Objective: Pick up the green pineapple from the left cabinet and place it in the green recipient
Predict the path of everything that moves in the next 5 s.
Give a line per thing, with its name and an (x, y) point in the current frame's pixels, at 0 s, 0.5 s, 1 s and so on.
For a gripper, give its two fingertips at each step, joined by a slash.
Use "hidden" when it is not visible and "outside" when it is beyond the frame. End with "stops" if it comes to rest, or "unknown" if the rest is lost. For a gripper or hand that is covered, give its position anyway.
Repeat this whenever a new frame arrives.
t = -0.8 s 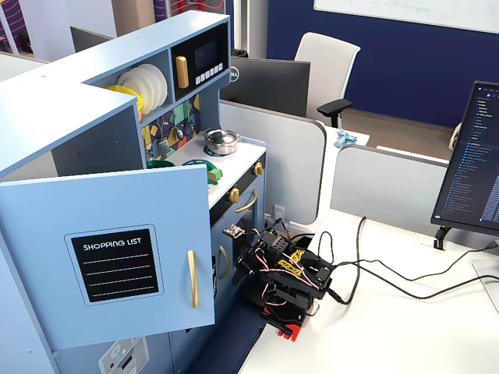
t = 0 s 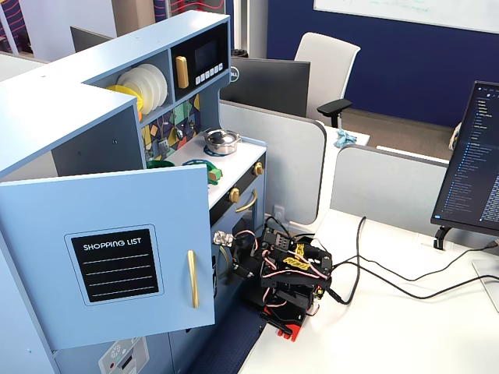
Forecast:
black robot gripper: (227, 287)/(225, 283) (200, 282)/(198, 274) (176, 276)/(174, 265) (163, 270)/(162, 256) (151, 265)/(150, 247) (143, 265)/(143, 247) (137, 264)/(137, 246) (131, 261)/(131, 249) (129, 256)/(129, 246) (157, 239)/(157, 229) (195, 196)/(197, 186)

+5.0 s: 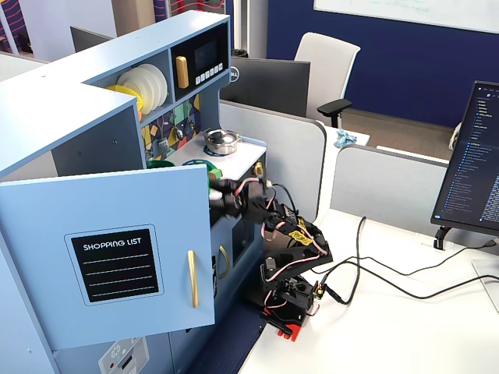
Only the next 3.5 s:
green toy pineapple: hidden (179, 157) (162, 154) hidden hidden hidden hidden hidden
black robot gripper: (195, 196)/(197, 186) (175, 170)/(181, 162) (155, 163)/(162, 155) (149, 167)/(160, 155) (184, 223)/(190, 203) (222, 279)/(223, 256) (235, 285)/(232, 282) (235, 286)/(233, 283)

